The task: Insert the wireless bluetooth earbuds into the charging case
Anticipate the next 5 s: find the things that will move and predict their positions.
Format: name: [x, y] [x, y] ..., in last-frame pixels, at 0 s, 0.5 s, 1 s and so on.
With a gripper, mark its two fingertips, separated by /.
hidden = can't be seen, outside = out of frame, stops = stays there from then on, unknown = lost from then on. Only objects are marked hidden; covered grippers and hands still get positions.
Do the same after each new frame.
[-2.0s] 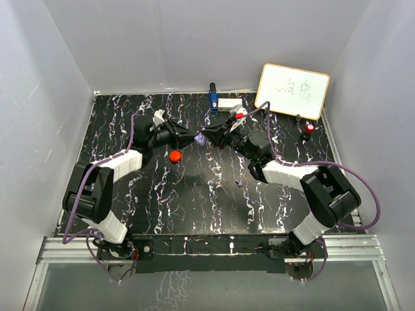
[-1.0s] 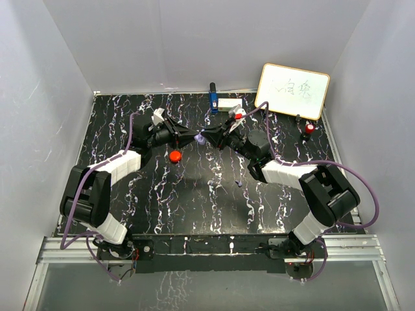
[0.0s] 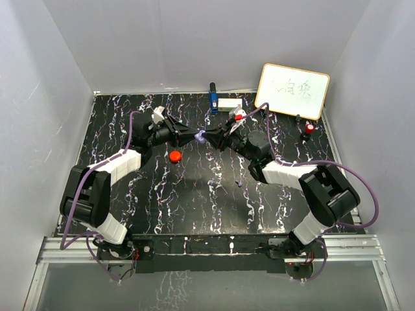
robot's right gripper: [202, 133]/[205, 131] [201, 135]/[207, 130] [204, 130]/[212, 124] [210, 123]/[219, 119] [209, 129]/[217, 125] [208, 130]/[214, 126] [208, 131]/[214, 127] [211, 130]/[218, 126] [210, 132]/[217, 128] stops

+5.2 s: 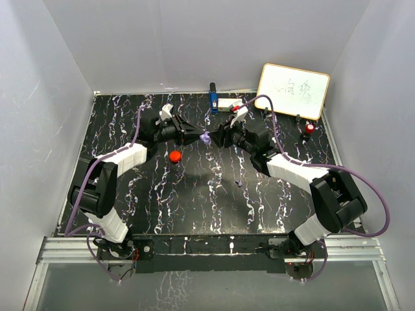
purple charging case: [206, 137] [206, 137] [205, 138] [197, 142] stops
robot's left gripper: [204, 135]/[205, 133] [204, 136]/[205, 133] [205, 136]/[205, 133] [195, 141]/[196, 139] stops
robot's right gripper: [208, 133]/[214, 130] [208, 133]/[214, 130] [208, 132]/[215, 129] [218, 139]/[225, 137] [234, 178]/[243, 177] [237, 185]/[245, 184] [236, 184]/[244, 183] [237, 184]/[244, 184] [237, 183]/[242, 183] [238, 182]/[242, 182] [239, 174]/[243, 174]

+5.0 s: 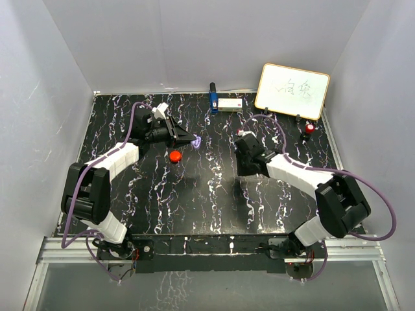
purple charging case: [196, 141] [199, 146] [201, 150] [204, 151] [206, 149] [208, 151] [210, 153] [211, 153] stops
robot's left gripper: [195, 140]/[196, 138] [195, 141]/[196, 139] [198, 147]/[200, 145] [203, 149]/[205, 148] [205, 146]/[207, 145] [207, 148]/[209, 146] [210, 151]/[212, 149] stops
robot's right gripper: [239, 172]/[242, 172] [227, 148]/[230, 147] [225, 146]/[228, 144] [226, 149]/[229, 147] [223, 150]/[227, 149] [221, 148]/[224, 147] [221, 150]/[224, 149] [220, 151]/[223, 150] [219, 152]/[223, 151] stops

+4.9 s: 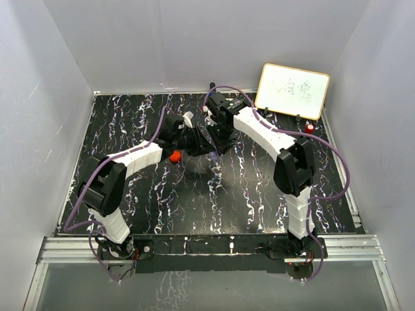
purple charging case: [213, 155] [214, 155] [215, 156] [215, 157] [215, 158] [211, 158] [199, 147] [196, 142] [194, 144] stops
robot's left gripper: [213, 151]/[215, 150] [213, 151]/[216, 150] [215, 153]/[217, 152] [215, 154]/[217, 152] [215, 154]/[217, 152] [210, 156]/[213, 155] [198, 145]/[200, 143] [194, 140]/[196, 138] [192, 142]/[194, 140] stops
robot's right gripper: [219, 154]/[223, 153] [220, 155]/[223, 154] [220, 155]/[223, 154] [221, 157]/[224, 155] [221, 157]/[224, 156] [225, 155]/[228, 154] [226, 167]/[229, 166] [216, 164]/[218, 162] [211, 162]/[218, 158] [210, 161]/[221, 156] [208, 161]/[220, 157]

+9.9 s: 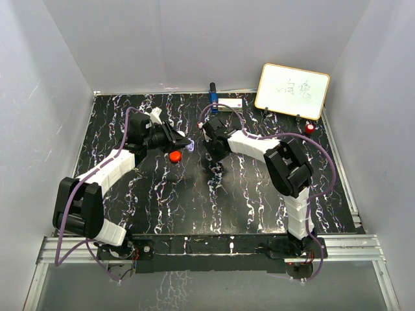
purple charging case: [190, 146] [190, 146] [194, 143] [198, 141] [199, 141] [199, 140] [199, 138] [198, 137] stops
robot's left gripper: [188, 143]/[190, 142] [188, 144]/[190, 142] [192, 142]/[194, 140] [196, 139]/[197, 137] [197, 138]/[198, 136] [197, 138]/[198, 136] [197, 137]/[197, 135] [196, 136]/[197, 134] stops
robot's right gripper: [215, 161]/[218, 160] [215, 157]/[218, 156] [215, 129]/[217, 129] [210, 122]/[212, 122] [208, 120]/[210, 119] [203, 124]/[205, 123] stops

